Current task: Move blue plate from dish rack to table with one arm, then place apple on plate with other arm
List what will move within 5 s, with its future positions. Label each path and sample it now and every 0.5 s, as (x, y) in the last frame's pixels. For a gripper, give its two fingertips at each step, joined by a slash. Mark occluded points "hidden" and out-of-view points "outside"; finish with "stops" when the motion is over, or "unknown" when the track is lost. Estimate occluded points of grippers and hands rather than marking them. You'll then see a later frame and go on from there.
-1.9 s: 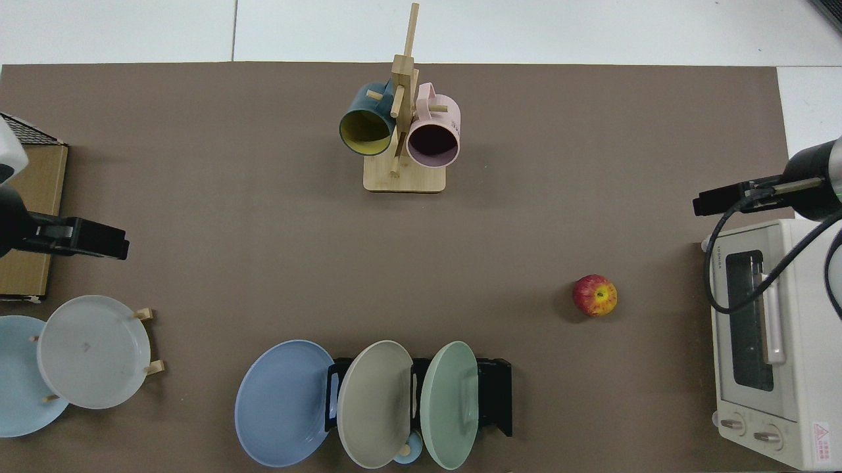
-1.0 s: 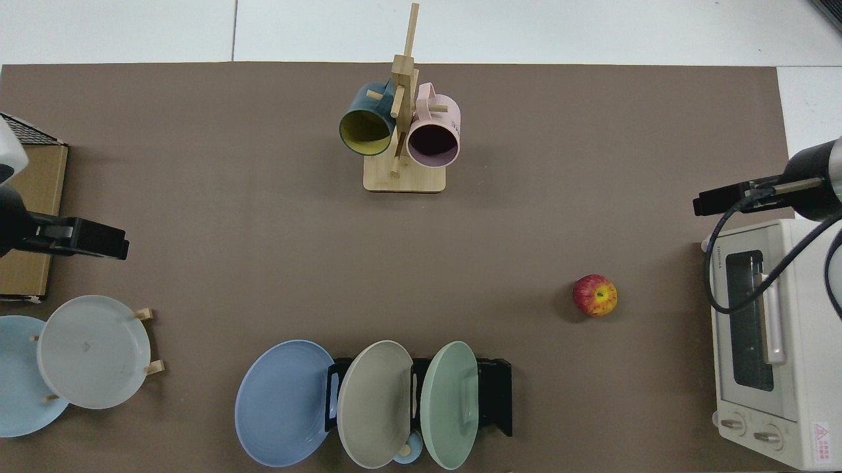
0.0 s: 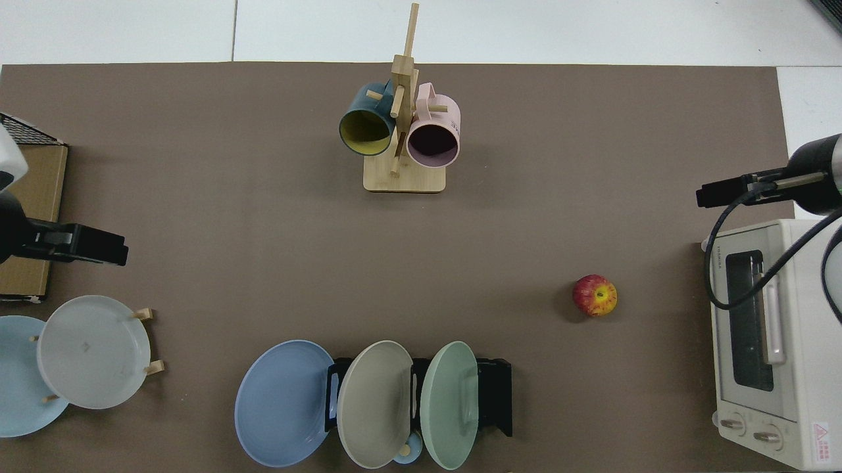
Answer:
blue plate: (286, 402) (286, 402) (286, 402) (286, 402) (286, 402) (286, 402) (282, 400) (238, 383) (233, 335) (272, 290) (322, 267)
red and yellow apple: (595, 296) (595, 296) (595, 296) (595, 296) (595, 296) (595, 296) (597, 293) (606, 282) (627, 270) (645, 273) (646, 280)
left gripper: (126, 244)/(125, 258) (136, 271)/(135, 284) (208, 324)/(207, 336) (273, 364)/(271, 375) (281, 375)/(278, 385) (283, 391)/(281, 401) (276, 398)/(273, 409) (229, 385)/(227, 396) (201, 339)/(199, 349) (229, 294)/(227, 303) (284, 272)/(283, 281)
right gripper: (697, 192)/(700, 205) (662, 201)/(665, 215) (617, 225)/(620, 243) (583, 258)/(587, 275) (583, 270)/(589, 290) (588, 279)/(596, 309) (591, 276)/(600, 309) (600, 264)/(609, 299) (622, 250)/(631, 289) (639, 251)/(649, 295) (640, 258)/(650, 303)

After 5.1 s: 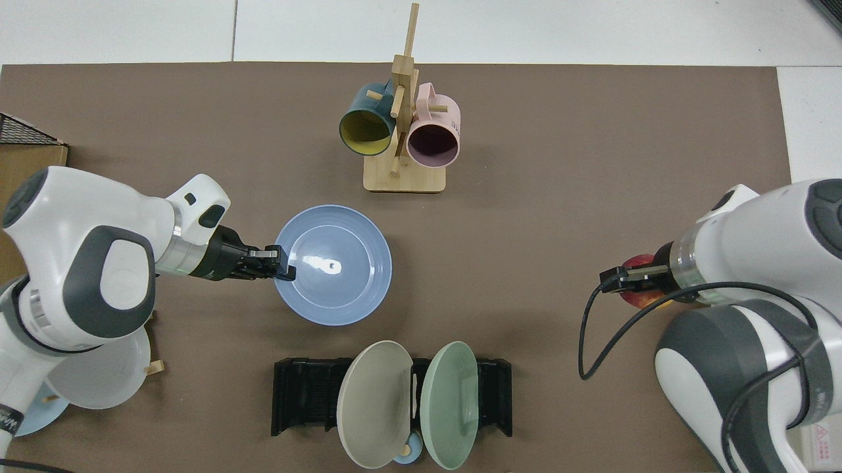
blue plate: (331, 264) (361, 260) (379, 265) stops
red and yellow apple: (645, 281) (631, 284) (627, 285) (623, 287) (558, 292) (507, 292) hidden hidden hidden hidden hidden
left gripper: (295, 269)/(293, 277) (327, 264)/(326, 272) (346, 267)/(345, 273) (351, 266)/(351, 273) (302, 239)/(299, 255) (208, 233)/(206, 250) (167, 234)/(164, 250) (167, 233)/(164, 248) (157, 233)/(155, 248) (145, 233)/(142, 247) (144, 233)/(142, 247)
right gripper: (639, 259)/(649, 304) (626, 262)/(635, 306) (622, 263)/(631, 307) (617, 265)/(627, 309) (555, 269)/(562, 314) (502, 269)/(506, 314) (419, 273)/(419, 315) (392, 274)/(392, 314) (385, 269)/(385, 306) (382, 261)/(382, 298) (385, 254)/(385, 289)

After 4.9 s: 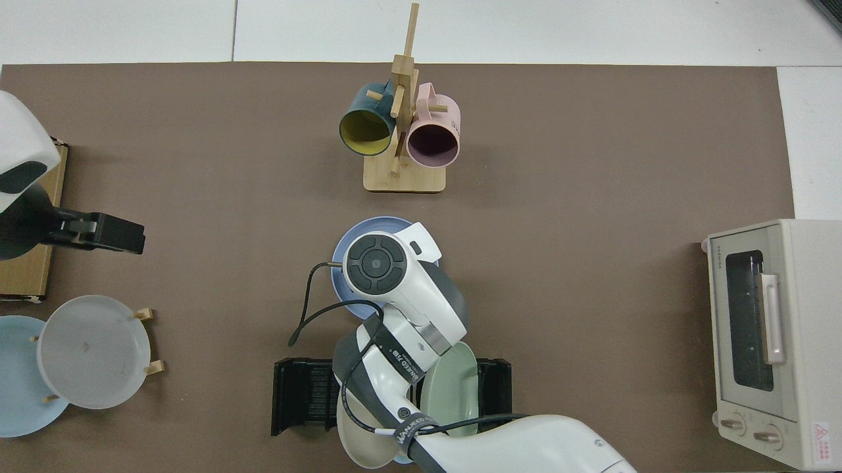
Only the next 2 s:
right gripper: (385, 256)/(385, 290) (383, 247)/(383, 287) (380, 225)/(383, 262) (528, 193)/(532, 216) (653, 191)/(656, 207)

